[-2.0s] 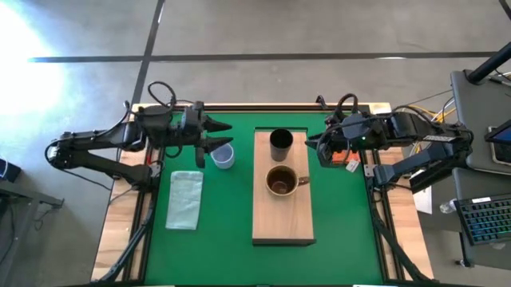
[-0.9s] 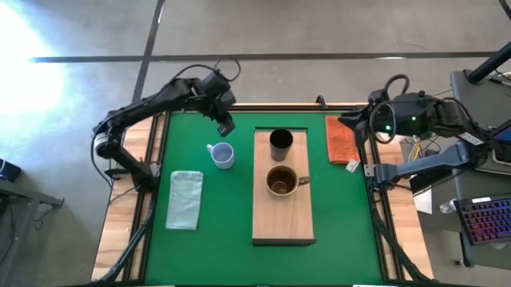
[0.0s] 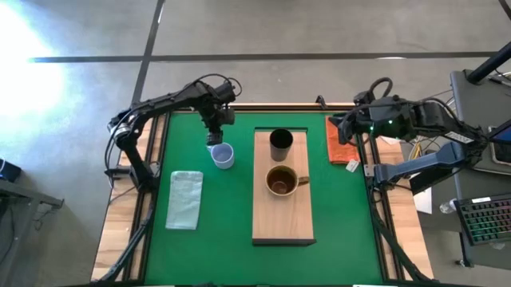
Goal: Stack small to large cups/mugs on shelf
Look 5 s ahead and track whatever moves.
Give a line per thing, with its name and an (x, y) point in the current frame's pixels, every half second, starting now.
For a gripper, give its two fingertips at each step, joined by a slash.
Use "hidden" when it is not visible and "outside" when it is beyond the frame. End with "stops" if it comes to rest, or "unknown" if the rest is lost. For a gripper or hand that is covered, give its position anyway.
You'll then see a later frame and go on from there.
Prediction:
robot's left gripper: (220, 133)/(220, 139) (220, 142)/(221, 149) (221, 139)/(223, 145) (222, 140)/(223, 144) (223, 146)/(223, 146) (224, 147)/(224, 147) (221, 140)/(222, 145) (213, 142)/(218, 145) (210, 153)/(216, 154) (213, 157)/(217, 159) (216, 156)/(216, 156)

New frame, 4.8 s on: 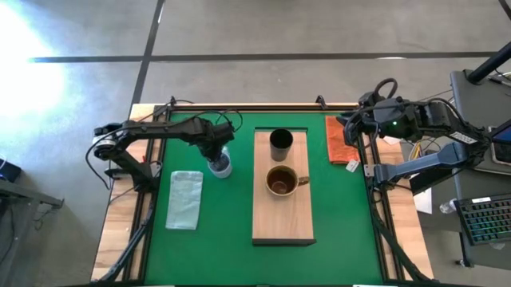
light blue mug: (220, 163) (216, 165) (213, 166) (213, 162) (213, 156) (213, 156) (215, 157) (217, 157) (222, 159) (231, 184) (249, 197)
robot's left gripper: (216, 156)/(216, 156) (216, 156)/(216, 156) (218, 155)/(218, 155) (217, 145)/(215, 150) (207, 142)/(213, 147) (200, 149)/(207, 151) (199, 154)/(203, 155) (208, 153)/(209, 153) (212, 148)/(212, 148) (220, 183)/(220, 183) (250, 209)/(250, 209)
robot's right gripper: (336, 118)/(340, 115) (337, 117)/(341, 114) (337, 116)/(341, 113) (338, 116)/(342, 113) (338, 116)/(342, 113) (338, 115)/(342, 113) (337, 117)/(341, 114) (337, 117)/(341, 114) (339, 113)/(343, 112) (351, 116)/(356, 114) (356, 133)/(358, 131)

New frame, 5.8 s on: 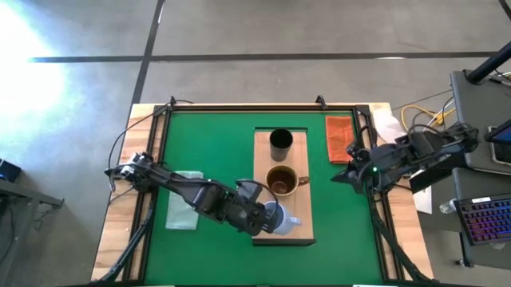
robot's left gripper: (267, 211)/(267, 211) (265, 214)/(265, 214) (268, 211)/(268, 211) (272, 212)/(272, 212) stops
robot's right gripper: (331, 179)/(331, 179) (325, 205)/(325, 205) (314, 216)/(314, 215) stops

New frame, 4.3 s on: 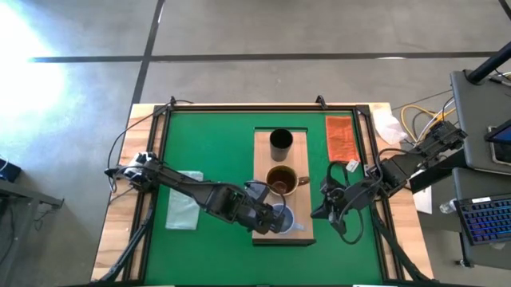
robot's left gripper: (272, 209)/(274, 210) (271, 209)/(276, 211) (268, 211)/(274, 213) (270, 215)/(276, 218) (268, 214)/(274, 216) (261, 198)/(266, 201) (262, 186)/(268, 188) (263, 185)/(268, 188) (263, 186)/(268, 189) (270, 202)/(274, 207) (296, 201)/(293, 209)
robot's right gripper: (311, 217)/(311, 216) (311, 217)/(311, 216) (311, 216)/(311, 216) (311, 216)/(311, 216) (311, 216)/(311, 216) (312, 215)/(312, 215) (312, 215)/(312, 215) (312, 215)/(312, 215) (312, 214)/(312, 214) (328, 192)/(328, 191) (358, 211)/(358, 211)

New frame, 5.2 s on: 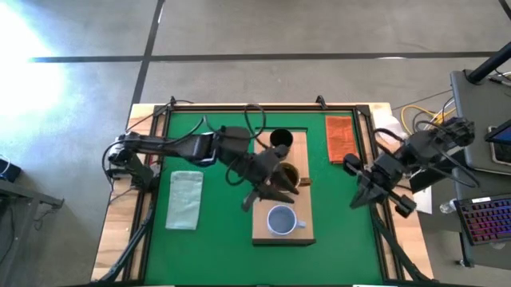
robot's left gripper: (298, 194)/(294, 202) (269, 148)/(268, 153) (227, 148)/(226, 154) (208, 149)/(206, 154) (197, 158)/(194, 163) (197, 162)/(195, 166) (203, 172)/(201, 176) stops
robot's right gripper: (352, 207)/(352, 207) (366, 180)/(366, 180) (379, 164)/(378, 164) (372, 169)/(372, 169) (356, 175)/(356, 175) (345, 178)/(344, 177) (332, 172)/(332, 172) (335, 178)/(335, 178) (329, 183)/(329, 183) stops

